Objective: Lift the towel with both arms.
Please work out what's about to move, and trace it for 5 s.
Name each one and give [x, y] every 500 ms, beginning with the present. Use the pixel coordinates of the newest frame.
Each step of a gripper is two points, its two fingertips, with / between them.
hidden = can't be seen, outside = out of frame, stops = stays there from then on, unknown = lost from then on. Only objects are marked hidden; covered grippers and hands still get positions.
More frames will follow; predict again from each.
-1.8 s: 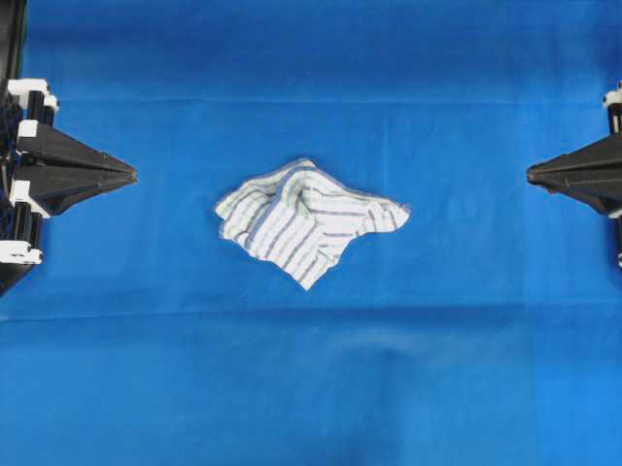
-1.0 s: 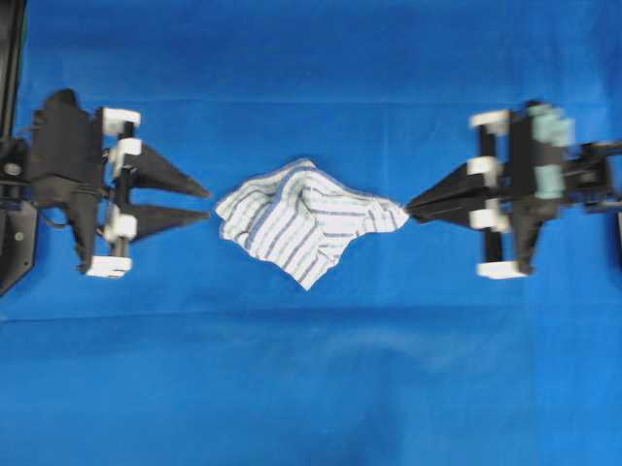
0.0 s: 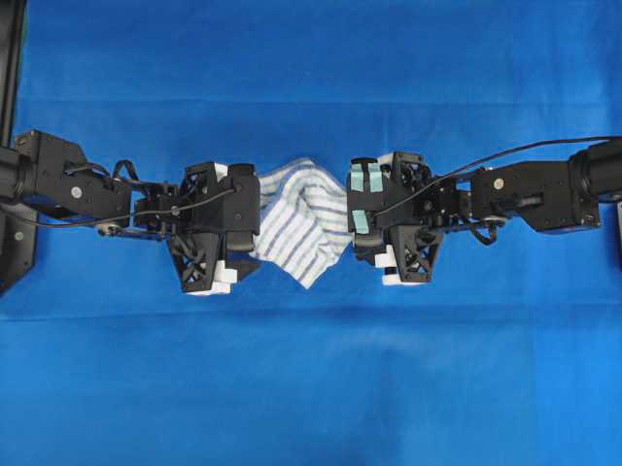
white towel with blue stripes: [303, 219] [306, 216] [309, 206] [307, 165] [301, 134] [305, 163] [310, 192] [313, 215] stops
robot's left gripper: [265, 215]/[263, 270] [265, 232]/[265, 238] [266, 215]/[266, 222] [229, 167]/[229, 177] [214, 142]/[213, 153] [218, 127]/[215, 183] [219, 115]/[212, 210] [253, 163]/[250, 241] [266, 202]/[266, 264] [277, 211]/[278, 267] [275, 223]/[276, 229]
robot's right gripper: [356, 259]/[355, 203] [353, 227]/[353, 209] [358, 207]/[359, 188] [379, 155]/[381, 130] [392, 128]/[394, 100] [393, 139]/[395, 97] [391, 167]/[395, 77] [384, 212]/[386, 139] [370, 250]/[373, 191] [361, 266]/[364, 211] [357, 248]/[358, 228]

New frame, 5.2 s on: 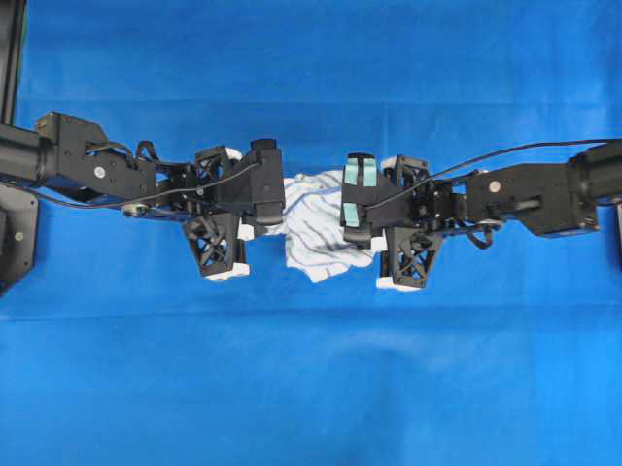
white towel with blue stripes: [314, 217] [311, 202] [297, 153] [294, 124] [322, 151] [357, 232] [357, 231] [356, 231] [354, 231] [352, 231] [334, 213]
robot's left gripper: [271, 222]/[271, 228] [267, 206]/[267, 214] [230, 158]/[229, 167] [206, 130]/[205, 141] [215, 112]/[213, 156] [222, 95]/[217, 193] [268, 156]/[267, 235] [299, 204]/[298, 268] [306, 221]/[306, 278] [297, 247]/[297, 252] [291, 242]/[291, 247]
robot's right gripper: [357, 246]/[358, 226] [362, 218]/[364, 194] [379, 155]/[381, 124] [400, 121]/[403, 85] [401, 123]/[404, 86] [396, 152]/[405, 52] [390, 210]/[398, 132] [401, 261]/[408, 199] [385, 278]/[390, 221] [384, 264]/[386, 240] [372, 257]/[374, 234]

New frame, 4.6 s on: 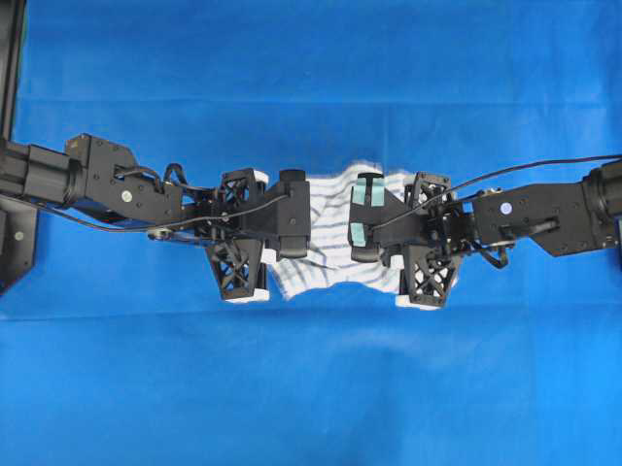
white towel with blue stripes: [352, 231] [330, 208] [309, 186] [295, 154] [305, 138] [315, 172] [328, 226] stops
robot's left gripper: [296, 248]/[296, 252] [291, 237]/[291, 242] [262, 197]/[262, 203] [225, 157]/[224, 165] [222, 137]/[221, 146] [226, 98]/[219, 185] [227, 94]/[220, 199] [264, 156]/[262, 238] [289, 194]/[289, 262] [320, 243]/[317, 303] [316, 263]/[316, 277]
robot's right gripper: [384, 263]/[385, 241] [365, 251]/[367, 228] [344, 205]/[347, 176] [355, 146]/[360, 109] [371, 128]/[377, 89] [367, 141]/[375, 74] [362, 144]/[378, 39] [368, 202]/[381, 121] [397, 250]/[406, 188] [392, 271]/[398, 214] [387, 249]/[389, 230]

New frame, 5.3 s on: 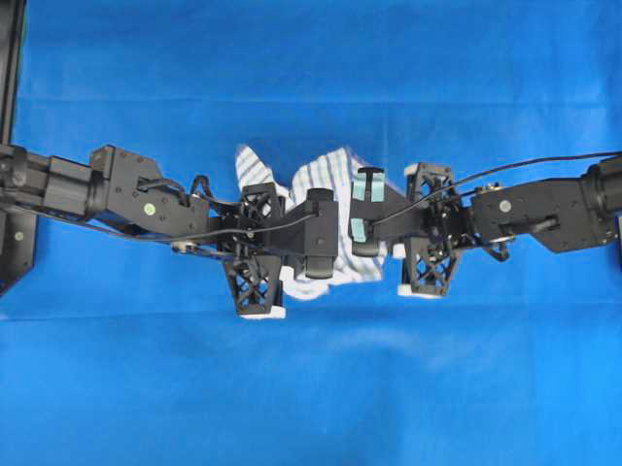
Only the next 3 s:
white towel with blue stripes: [326, 220] [324, 214] [290, 164] [276, 134] [277, 137] [281, 201] [293, 209]
robot's left gripper: [309, 264]/[308, 270] [302, 225]/[302, 231] [261, 151]/[261, 159] [236, 109]/[236, 119] [241, 102]/[240, 113] [247, 53]/[244, 158] [257, 87]/[256, 183]
robot's right gripper: [388, 247]/[389, 229] [375, 208]/[379, 186] [359, 148]/[363, 119] [366, 97]/[373, 62] [374, 103]/[380, 68] [366, 138]/[385, 31] [365, 156]/[382, 62]

